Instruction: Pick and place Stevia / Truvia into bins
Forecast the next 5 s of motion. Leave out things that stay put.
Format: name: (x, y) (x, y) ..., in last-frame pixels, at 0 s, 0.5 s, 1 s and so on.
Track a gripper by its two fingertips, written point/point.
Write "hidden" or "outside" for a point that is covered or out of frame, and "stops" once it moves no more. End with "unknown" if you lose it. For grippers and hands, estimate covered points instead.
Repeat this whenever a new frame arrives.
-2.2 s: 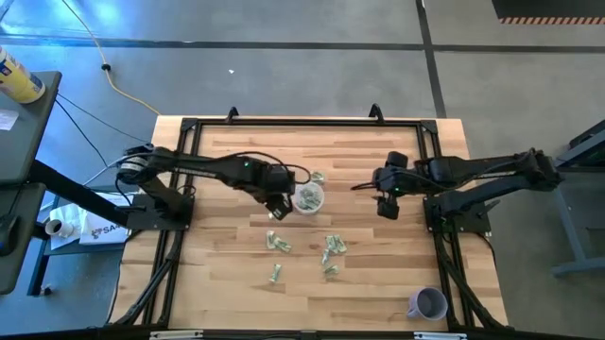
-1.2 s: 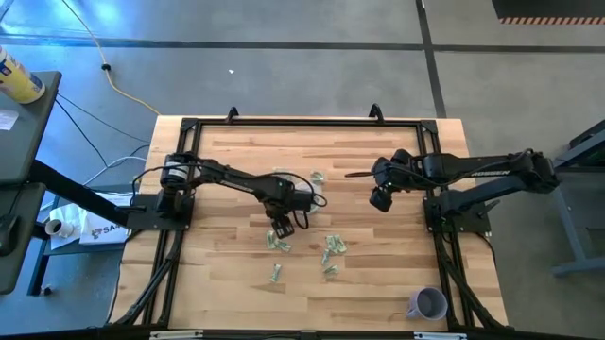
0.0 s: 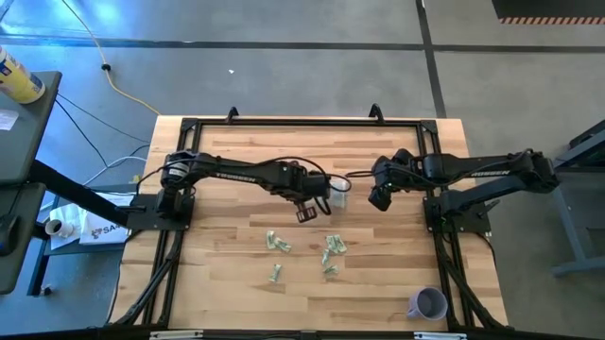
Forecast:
small white plastic bin: (332, 192) (330, 192) (327, 193) (322, 196) (317, 199) (314, 203) stops
robot's left gripper: (305, 192)/(305, 192) (301, 190)/(301, 190) (282, 190)/(282, 190) (271, 185)/(271, 186) (272, 180)/(272, 181) (278, 182)/(279, 183) (311, 191)/(311, 191) (313, 195)/(316, 203) (282, 188)/(286, 203) (273, 164)/(278, 179) (260, 151)/(265, 164)
robot's right gripper: (372, 188)/(382, 171) (352, 195)/(359, 180) (330, 185)/(334, 173) (309, 178)/(311, 166) (315, 186)/(316, 178) (315, 193)/(315, 184) (344, 170)/(347, 159) (365, 188)/(369, 177) (363, 202)/(363, 190) (362, 206)/(361, 192) (361, 202)/(361, 201)

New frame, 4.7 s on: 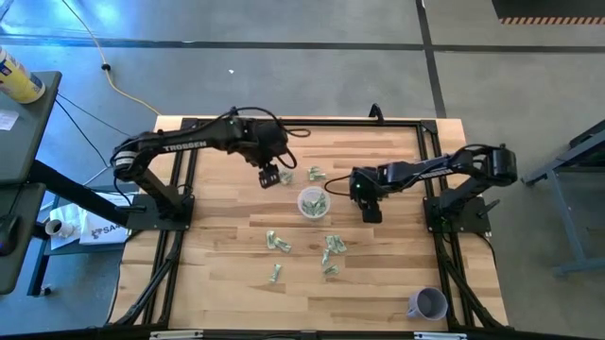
robot's left gripper: (271, 158)/(276, 172) (256, 144)/(261, 156) (260, 154)/(264, 164) (266, 154)/(270, 163) (268, 152)/(272, 162) (268, 152)/(272, 161) (272, 160)/(275, 170) (281, 164)/(285, 174) (277, 151)/(284, 161) (270, 160)/(280, 170) (273, 164)/(282, 170)
robot's right gripper: (365, 206)/(365, 196) (348, 197)/(348, 197) (318, 198)/(319, 196) (314, 200)/(315, 193) (314, 208)/(315, 204) (318, 200)/(318, 196) (330, 178)/(331, 173) (355, 162)/(357, 157) (374, 178)/(376, 174) stops

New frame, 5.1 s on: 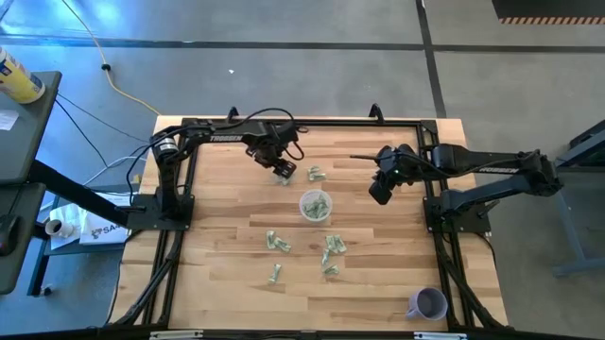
green sweetener packet 3: (278, 174) (278, 174) (278, 174) hidden hidden hidden (317, 208) stops
robot's left gripper: (270, 166)/(280, 172) (277, 169)/(283, 172) (278, 174)/(279, 174) (309, 172)/(310, 172) (320, 201)/(320, 201) (323, 199)/(325, 203) (314, 189)/(317, 199) (283, 173)/(286, 182) (287, 171)/(292, 180) (288, 171)/(292, 177) (289, 172)/(289, 173)

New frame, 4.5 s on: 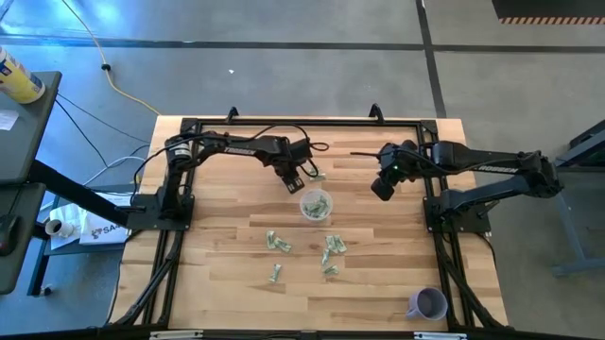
green sweetener packet 4: hidden hidden hidden hidden (278, 175) (278, 174) (277, 173) (279, 168) hidden hidden (316, 203)
robot's left gripper: (288, 171)/(292, 177) (289, 172)/(289, 173) (284, 169)/(289, 176) (276, 165)/(284, 177) (276, 161)/(283, 167) (276, 165)/(280, 168) (279, 166)/(280, 166) (294, 168)/(294, 168) (316, 191)/(317, 193) (298, 194)/(303, 205) (285, 208)/(288, 217)
robot's right gripper: (378, 174)/(381, 170) (378, 173)/(381, 169) (378, 173)/(381, 169) (378, 173)/(381, 169) (378, 173)/(381, 169) (378, 173)/(381, 169) (378, 173)/(381, 169) (379, 170)/(382, 166) (379, 170)/(382, 166) (379, 175)/(382, 170) (365, 168)/(367, 163)

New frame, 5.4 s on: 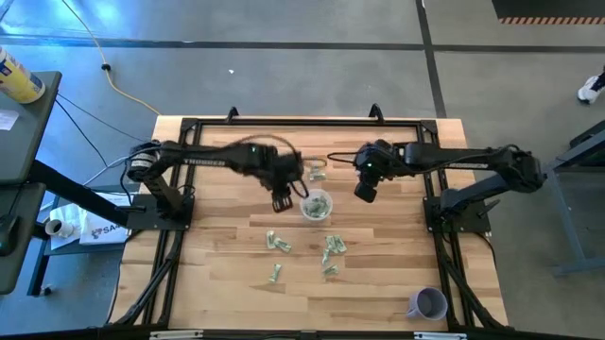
green sweetener packet 5: hidden (285, 177) (285, 177) (285, 177) hidden hidden hidden (320, 202) stops
robot's left gripper: (285, 185)/(287, 193) (285, 171)/(285, 179) (287, 168)/(285, 182) (289, 176)/(286, 187) (284, 181)/(284, 181) (306, 177)/(306, 177) (323, 191)/(323, 192) (319, 201)/(320, 208) (294, 185)/(296, 196) (268, 168)/(273, 178) (254, 168)/(259, 178)
robot's right gripper: (359, 176)/(361, 171) (346, 177)/(348, 173) (347, 177)/(350, 174) (348, 178)/(351, 175) (349, 178)/(352, 175) (349, 178)/(352, 175) (356, 185)/(358, 181) (355, 198)/(356, 193) (346, 185)/(347, 181) (333, 186)/(335, 179) (323, 180)/(323, 167)

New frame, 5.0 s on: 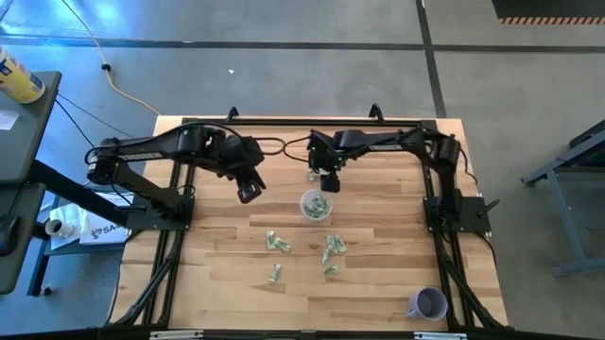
green sweetener packet 6: (318, 177) (318, 177) (318, 177) (318, 177) (318, 177) (318, 177) (319, 174) (327, 166) (335, 161) (342, 163) hidden
robot's left gripper: (254, 168)/(259, 178) (254, 163)/(258, 174) (254, 162)/(258, 173) (254, 162)/(258, 172) (254, 161)/(258, 172) (255, 161)/(259, 172) (255, 161)/(259, 171) (258, 151)/(263, 162) (256, 139)/(262, 148) (255, 142)/(263, 149) (258, 159)/(267, 166)
robot's right gripper: (323, 180)/(323, 167) (323, 181)/(323, 170) (323, 183)/(324, 173) (324, 183)/(325, 176) (324, 182)/(324, 173) (322, 182)/(322, 175) (325, 174)/(325, 172) (334, 175)/(334, 175) (341, 158)/(341, 158) (349, 178)/(349, 178) (327, 205)/(327, 205)

